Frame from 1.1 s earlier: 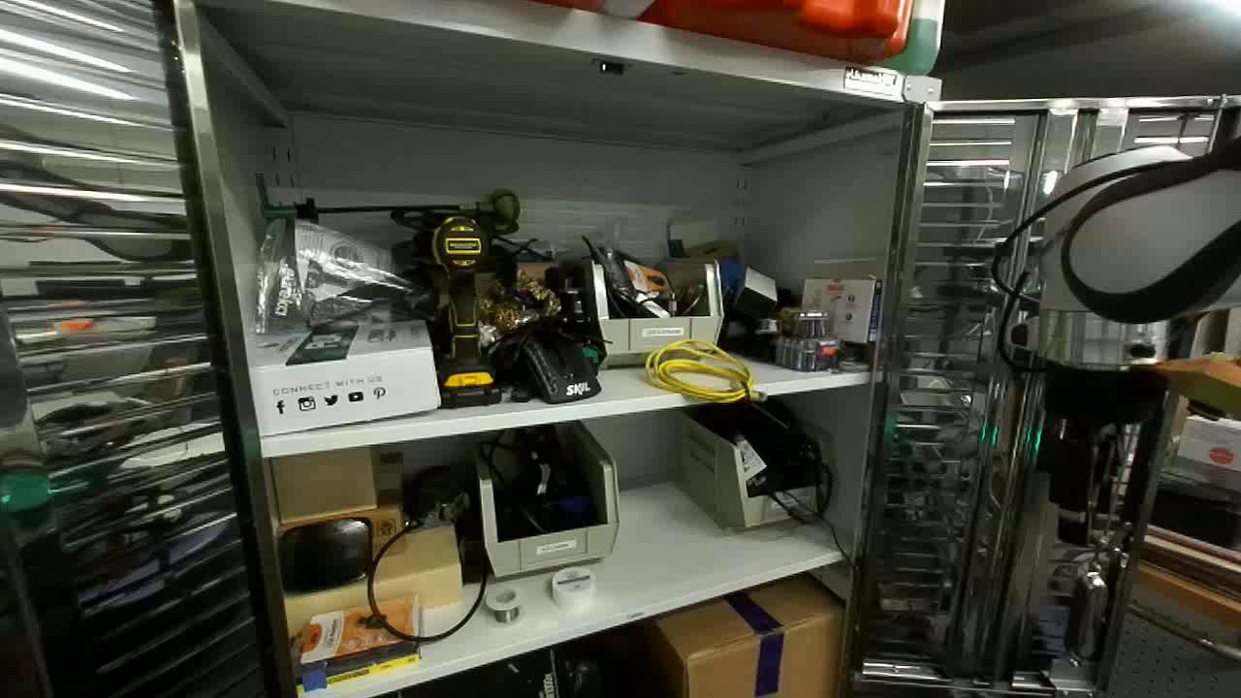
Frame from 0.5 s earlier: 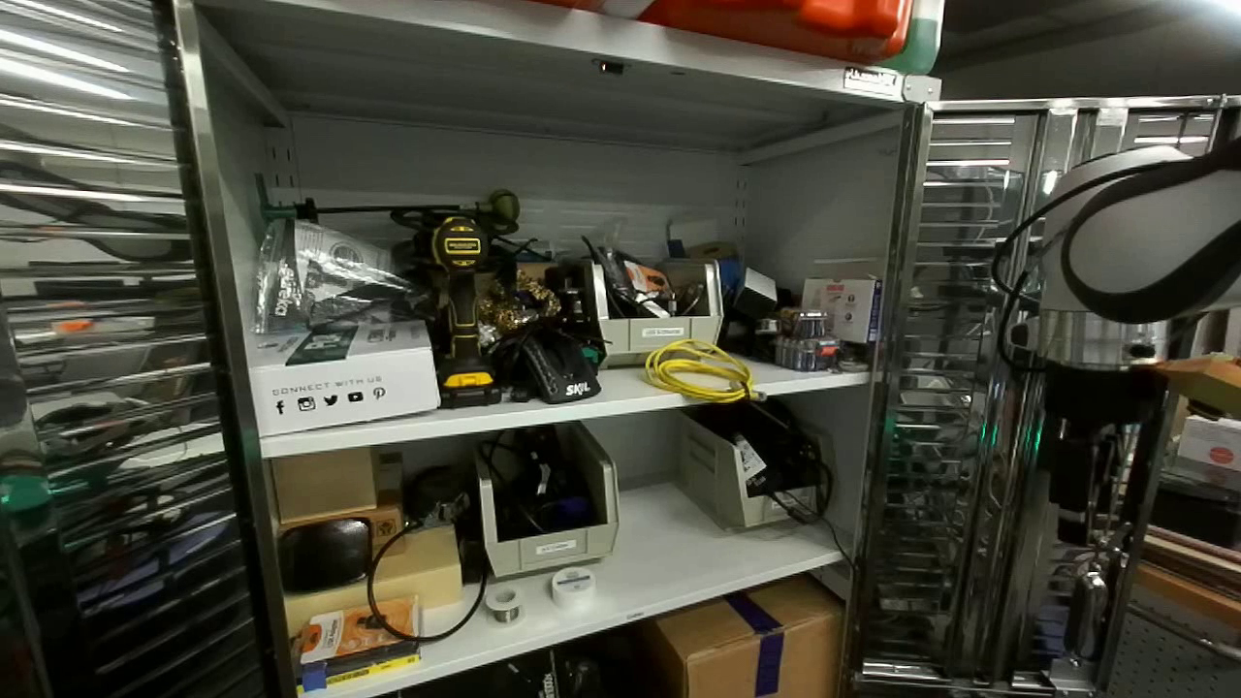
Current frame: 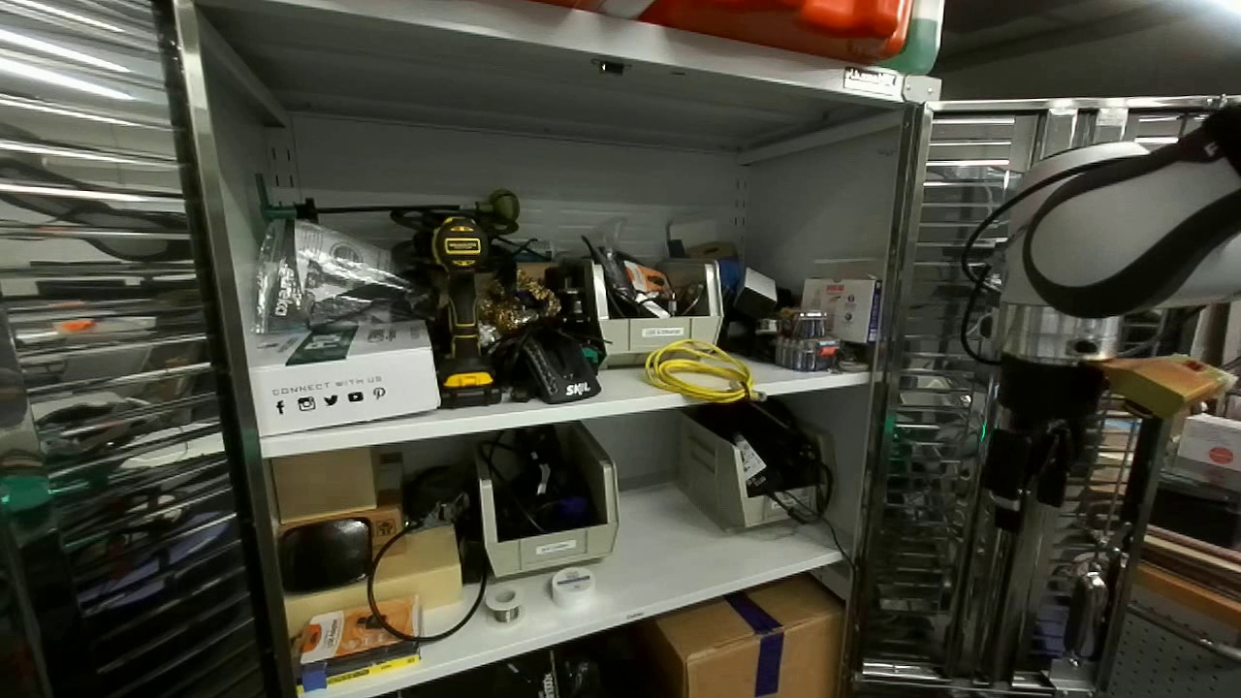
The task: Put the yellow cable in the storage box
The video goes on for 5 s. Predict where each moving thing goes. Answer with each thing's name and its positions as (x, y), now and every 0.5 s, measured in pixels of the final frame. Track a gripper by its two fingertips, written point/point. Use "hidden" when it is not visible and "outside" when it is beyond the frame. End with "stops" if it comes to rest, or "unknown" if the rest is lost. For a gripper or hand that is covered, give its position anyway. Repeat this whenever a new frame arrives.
coiled yellow cable: (700, 370) (700, 370) (700, 370) (700, 370) (700, 370) (712, 374) (717, 376) (735, 382) (745, 354) (739, 293) (710, 247)
gripper: (1046, 505)/(1010, 531) (926, 436)/(873, 447) (835, 394)/(779, 387) (789, 369)/(732, 356) (770, 387)/(725, 380) (766, 388)/(754, 387) (765, 387)/(758, 387) (783, 395)/(776, 396) (799, 370)/(792, 370) (802, 292)/(794, 291) (763, 256)/(756, 253)

